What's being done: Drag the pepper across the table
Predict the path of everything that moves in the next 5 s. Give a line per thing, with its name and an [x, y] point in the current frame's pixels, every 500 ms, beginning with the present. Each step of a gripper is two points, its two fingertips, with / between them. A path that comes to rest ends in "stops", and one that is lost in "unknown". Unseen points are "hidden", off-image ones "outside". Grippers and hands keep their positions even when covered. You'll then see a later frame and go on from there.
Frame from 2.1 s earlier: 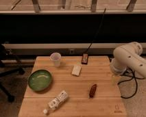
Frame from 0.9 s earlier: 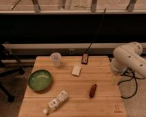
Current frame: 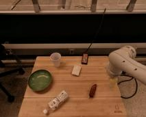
robot's right gripper: [111, 87]/[105, 70] [109, 88]/[101, 72] [107, 90]/[96, 75] [106, 91]/[92, 80] [104, 92]/[89, 82] [103, 92]/[88, 83] [102, 93]/[87, 84] [101, 93]/[86, 85] [100, 93]/[85, 86] [100, 93]/[85, 87] [100, 92]/[84, 87]

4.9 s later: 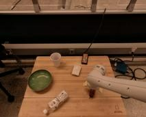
robot's right gripper: [100, 92]/[84, 87] [99, 92]/[84, 87] [99, 92]/[84, 88] [99, 91]/[83, 88] [99, 91]/[83, 88] [100, 90]/[85, 86] [101, 90]/[86, 86] [98, 90]/[88, 87] [96, 90]/[92, 88] [96, 89]/[91, 88] [95, 88]/[91, 87]

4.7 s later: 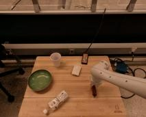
dark red pepper: [94, 90] [93, 90] [93, 89] [92, 89] [91, 89] [89, 89] [87, 89] [85, 89] [82, 89] [80, 89] [77, 89]
robot's right gripper: [95, 88]/[91, 87] [95, 88]/[90, 87] [94, 87]/[90, 86] [93, 87]/[89, 86] [92, 87]/[87, 87] [90, 87]/[86, 87] [87, 87]/[83, 87] [85, 87]/[81, 87] [82, 87]/[78, 88] [79, 87]/[75, 88] [77, 86]/[73, 88]

